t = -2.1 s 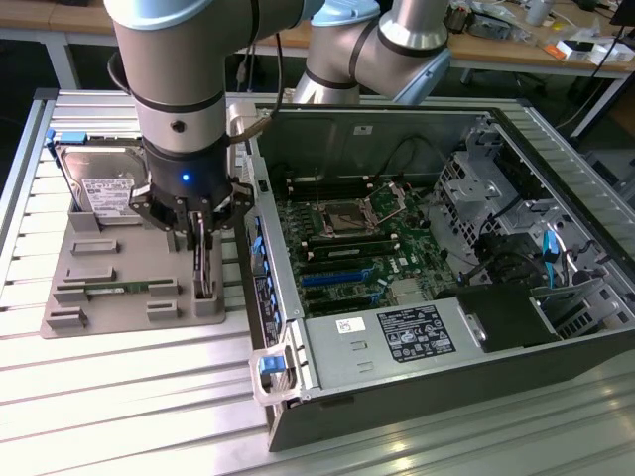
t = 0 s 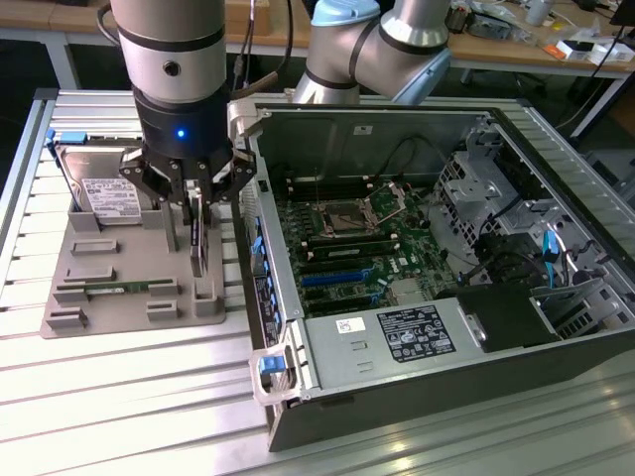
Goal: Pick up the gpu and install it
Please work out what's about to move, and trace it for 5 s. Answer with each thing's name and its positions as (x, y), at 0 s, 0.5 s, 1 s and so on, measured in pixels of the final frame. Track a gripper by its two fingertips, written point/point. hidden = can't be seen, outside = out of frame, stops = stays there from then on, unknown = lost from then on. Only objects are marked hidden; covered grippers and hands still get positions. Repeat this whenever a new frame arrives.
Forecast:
graphics card with black fan: (199, 227) (199, 223) (198, 220) (198, 217) (198, 214) (197, 211) (197, 209) (197, 207) (197, 205) stops
gripper: (205, 221)/(190, 221) (204, 217)/(190, 217) (204, 212)/(190, 213) (204, 209)/(189, 209) (204, 206)/(189, 207) (204, 203)/(188, 203) (204, 201)/(188, 201) (203, 198)/(188, 198) (203, 196)/(188, 196) stops

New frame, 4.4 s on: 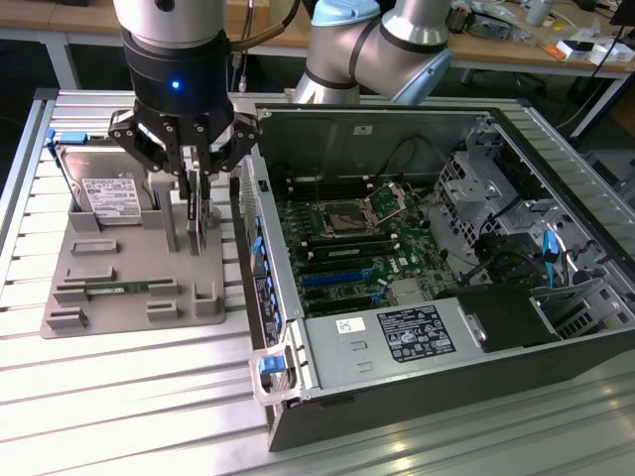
graphics card with black fan: (197, 203) (197, 201) (196, 199) (196, 197) (196, 195) (196, 193) (196, 192) (196, 187) (195, 184) stops
gripper: (203, 194)/(188, 194) (203, 192)/(187, 193) (203, 188)/(187, 189) (203, 187)/(187, 187) (203, 185)/(187, 185) (202, 183)/(186, 183) (202, 181)/(186, 181) (202, 174)/(185, 174) stops

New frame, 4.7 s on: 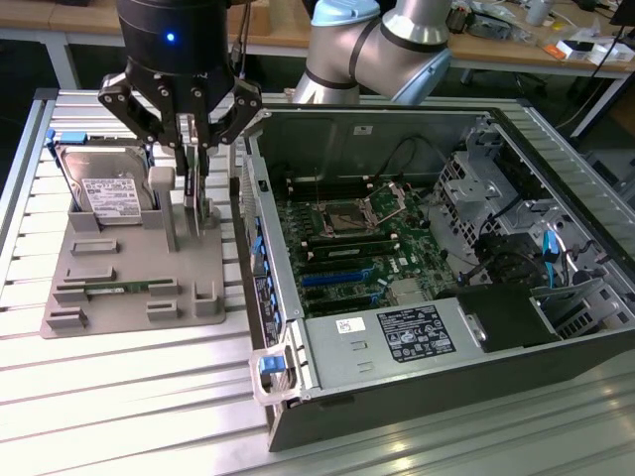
graphics card with black fan: (195, 181) (195, 180) (195, 178) (195, 177) (195, 176) (195, 174) (194, 173) (194, 169) (193, 167) stops
gripper: (202, 170)/(185, 170) (201, 169)/(185, 169) (201, 167)/(185, 167) (201, 166)/(184, 166) (201, 164)/(184, 164) (201, 163)/(184, 163) (201, 161)/(184, 161) (201, 159)/(184, 159) (201, 155)/(183, 155) (200, 152)/(183, 152) (200, 149)/(183, 149)

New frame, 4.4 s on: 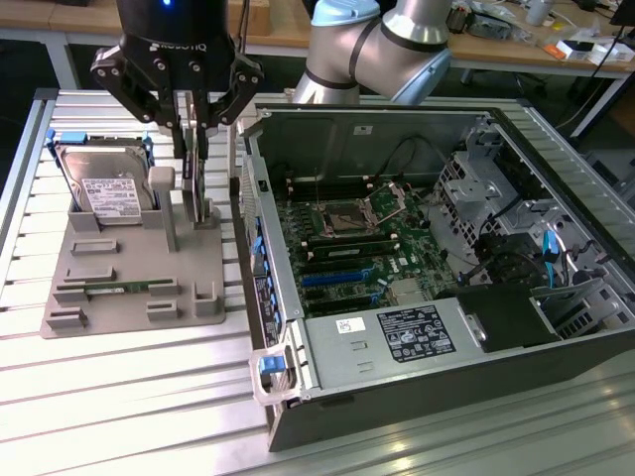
graphics card with black fan: (193, 166) (193, 163) (193, 161) (192, 158) (192, 157) (192, 156) (192, 154) (192, 153) (192, 151) stops
gripper: (200, 153)/(183, 153) (200, 149)/(183, 149) (200, 147)/(183, 147) (200, 145)/(182, 145) (200, 143)/(182, 143) (200, 141)/(182, 141) (200, 140)/(182, 140) (200, 138)/(182, 138) stops

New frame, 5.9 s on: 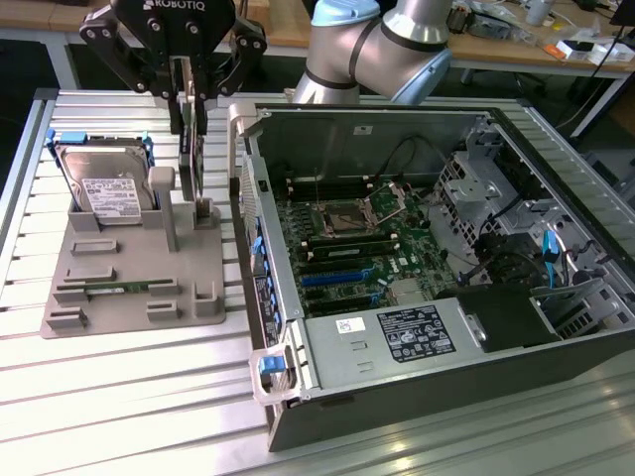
graphics card with black fan: (190, 143) (190, 141) (190, 138) (190, 136) (189, 134) (207, 133) (224, 132) (242, 132) (262, 132) (284, 135) (315, 144)
gripper: (199, 129)/(181, 128) (199, 127)/(180, 126) (199, 125)/(180, 124) (198, 122)/(180, 122) (198, 119)/(180, 119) (209, 117)/(191, 117) (231, 118)/(213, 117) (250, 118)/(233, 117) (277, 119)/(260, 117) (297, 121)/(280, 119) (325, 132)/(310, 129)

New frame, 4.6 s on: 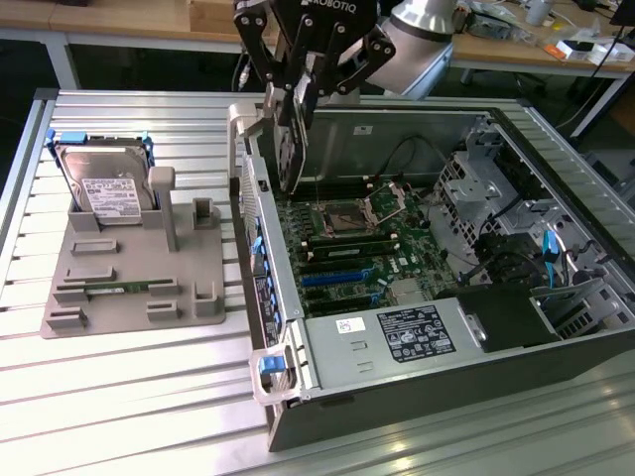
graphics card with black fan: (290, 137) (321, 146) (347, 153) (365, 158) (383, 163) (401, 168) (419, 173) (419, 175) (419, 177) stops
gripper: (301, 123)/(285, 121) (334, 134)/(319, 131) (383, 151)/(369, 148) (416, 163)/(404, 161) (440, 171)/(428, 169) (440, 171)/(428, 170) (440, 172)/(429, 171) (441, 176)/(432, 177) (443, 178)/(435, 180) (444, 179)/(437, 182) (445, 180)/(439, 184)

